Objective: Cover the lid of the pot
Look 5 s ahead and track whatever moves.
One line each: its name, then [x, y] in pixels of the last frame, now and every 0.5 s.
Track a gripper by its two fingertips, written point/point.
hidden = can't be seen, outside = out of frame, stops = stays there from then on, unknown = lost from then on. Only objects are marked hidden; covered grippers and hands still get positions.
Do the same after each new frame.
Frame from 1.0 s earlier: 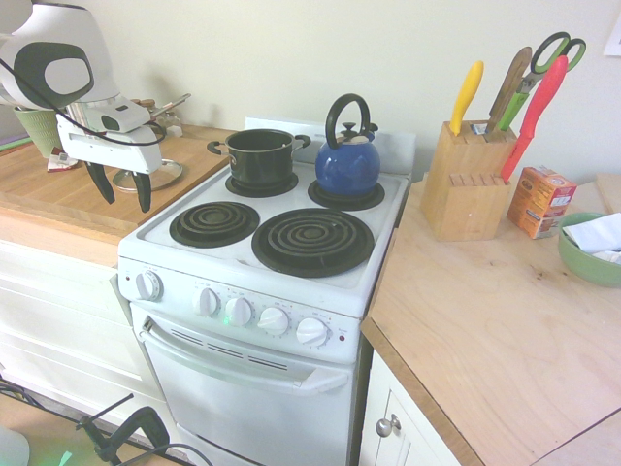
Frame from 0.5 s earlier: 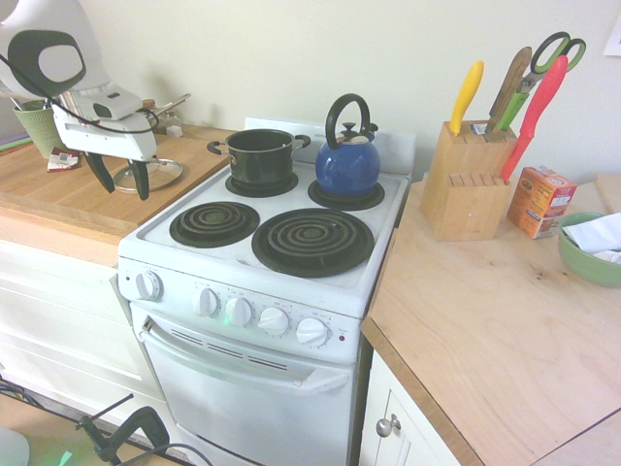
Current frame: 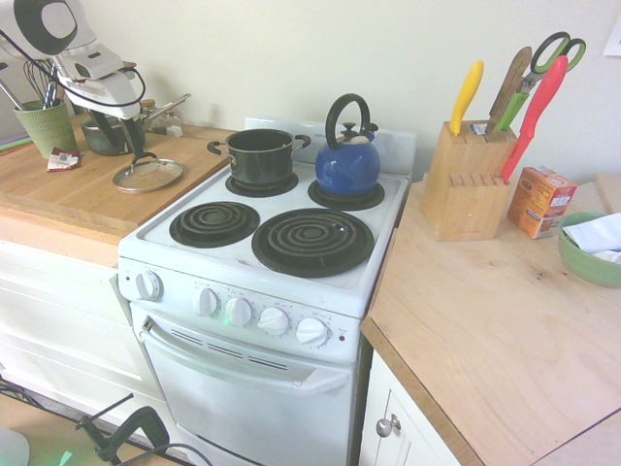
glass pot lid: [147, 174] [147, 174] [147, 174] [147, 174] [147, 174] [153, 174] [157, 170] [159, 144] [196, 105] [235, 114] [257, 131]
gripper: [139, 153]/[117, 145] [128, 162]/[117, 151] [145, 166]/[136, 156] [154, 169]/[146, 159] [149, 171]/[143, 164] [152, 168]/[149, 165] [156, 165]/[156, 165] [155, 128]/[155, 128] [188, 80]/[188, 80] [240, 105]/[240, 105] [260, 120]/[260, 120]

